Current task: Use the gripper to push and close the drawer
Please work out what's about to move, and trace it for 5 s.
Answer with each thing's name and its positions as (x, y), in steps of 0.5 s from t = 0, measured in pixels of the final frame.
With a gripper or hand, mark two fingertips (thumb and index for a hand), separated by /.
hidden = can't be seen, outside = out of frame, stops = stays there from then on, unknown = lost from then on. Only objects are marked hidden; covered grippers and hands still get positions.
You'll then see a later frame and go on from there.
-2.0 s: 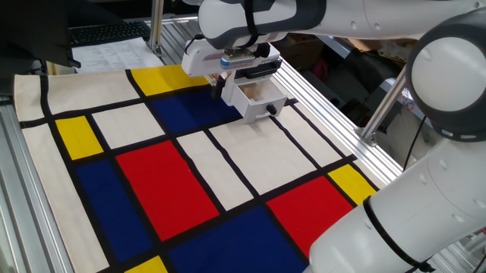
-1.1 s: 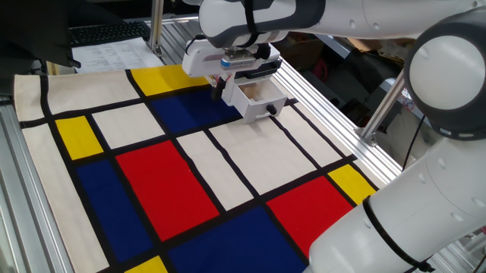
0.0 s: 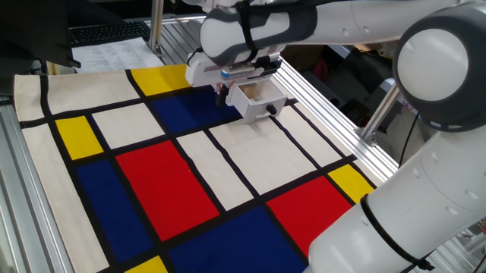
gripper: (220, 103)/(220, 103) (221, 106)/(221, 106) (221, 106)/(221, 106) (221, 106)/(221, 106) (226, 108)/(226, 108) (240, 107)/(240, 107) (247, 108)/(247, 108) (248, 110)/(248, 110) (252, 111)/(252, 111) (262, 110)/(262, 110) (271, 111)/(271, 111)

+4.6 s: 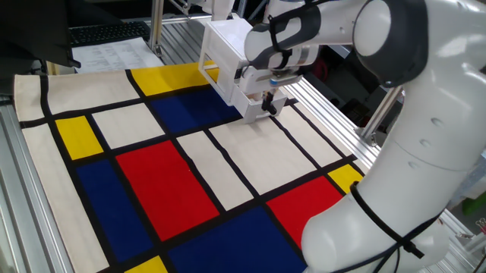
white drawer with black knob: (257, 98) (257, 98) (257, 98) (257, 97) (254, 95) (252, 93) (250, 89) (248, 85) stops
gripper: (265, 109)/(265, 109) (270, 113)/(270, 113) (267, 112)/(267, 112) (264, 111)/(264, 111) (262, 106)/(262, 106) (260, 104)/(260, 104) (258, 100)/(258, 100) stops

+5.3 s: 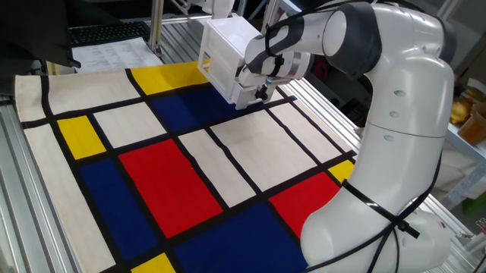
white drawer with black knob: (248, 84) (248, 84) (248, 84) (246, 83) (241, 77) (240, 75) stops
gripper: (258, 97)/(258, 97) (257, 97)/(257, 97) (257, 97)/(257, 97) (255, 94)/(255, 94) (249, 89)/(249, 89) stops

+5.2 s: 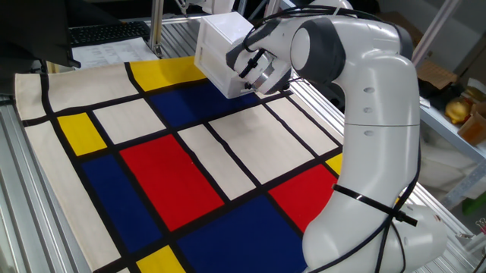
gripper: (247, 87)/(247, 87) (252, 89)/(252, 89) (256, 94)/(256, 94) (252, 97)/(252, 97) (248, 96)/(248, 96) (240, 91)/(240, 91) (237, 91)/(237, 91) (235, 89)/(235, 89) (235, 87)/(235, 87) (234, 85)/(234, 85) (233, 81)/(233, 81)

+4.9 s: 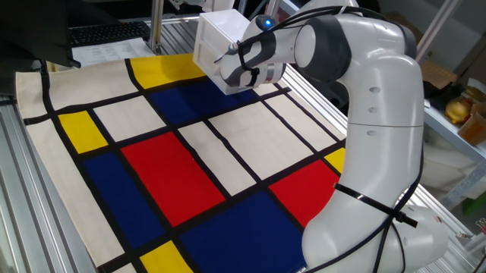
white drawer with black knob: (237, 70) (237, 70) (237, 70) (237, 70) (237, 70) (238, 70) (246, 69) (248, 70) (246, 67) stops
human hand: outside outside outside outside (177, 15)/(179, 23) (207, 22)/(212, 33) (216, 21)/(222, 33) stops
gripper: (233, 81)/(233, 81) (233, 82)/(233, 82) (233, 83)/(233, 83) (236, 83)/(236, 83) (238, 81)/(238, 81) (245, 79)/(245, 79) (256, 80)/(256, 80) stops

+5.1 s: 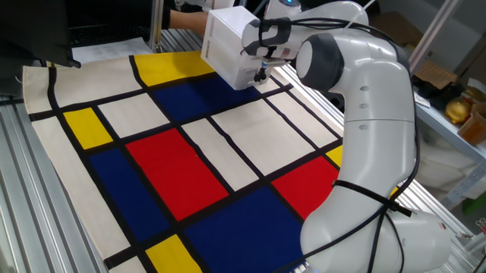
white drawer with black knob: (245, 65) (248, 67) (248, 67) (253, 73) (255, 75) stops
small white cabinet: (237, 47) (239, 49) (239, 49) (244, 54) (247, 57) stops
colour-block patterned cloth: (210, 154) (212, 157) (212, 157) (213, 164) (212, 165) stops
human hand: (216, 20)/(222, 32) (219, 22)/(225, 34) (219, 23)/(226, 35) (225, 23)/(231, 36) (229, 26)/(234, 39) stops
gripper: (257, 81)/(257, 81) (261, 87)/(261, 87) (264, 90)/(264, 90) (264, 90)/(264, 90) (262, 94)/(262, 94) (261, 97)/(261, 97) (262, 98)/(262, 98) (261, 95)/(261, 95) (261, 87)/(261, 87) stops

